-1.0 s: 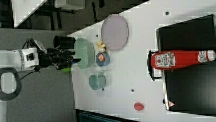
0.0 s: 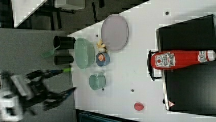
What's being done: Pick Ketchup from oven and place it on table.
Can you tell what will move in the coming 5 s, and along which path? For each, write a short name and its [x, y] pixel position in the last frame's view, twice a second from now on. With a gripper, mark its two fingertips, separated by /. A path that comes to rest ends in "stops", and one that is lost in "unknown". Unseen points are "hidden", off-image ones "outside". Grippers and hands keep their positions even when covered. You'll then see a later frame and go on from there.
red ketchup bottle: [180, 58] [180, 58] [180, 58] [180, 58] [181, 59] [183, 59] [179, 59] [122, 54] [88, 53] [103, 61] [118, 67]
black two-finger gripper: [77, 88]/[63, 71] [106, 82]/[97, 64] [136, 77]/[130, 57] [163, 72]/[159, 51] [164, 71]/[161, 51] [166, 70]/[162, 51] [164, 69]/[160, 51] [116, 65]/[109, 49] [89, 64]/[79, 51] [105, 69]/[97, 59] [120, 74]/[113, 67]

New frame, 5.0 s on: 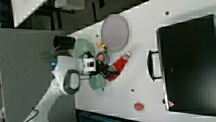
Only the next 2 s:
red ketchup bottle: [117, 67] [130, 68] [133, 68] stops
black two-finger gripper: [119, 74]/[113, 67] [128, 75]/[121, 66] [114, 68]/[105, 58] [90, 58]/[80, 48] [77, 53]/[67, 42]

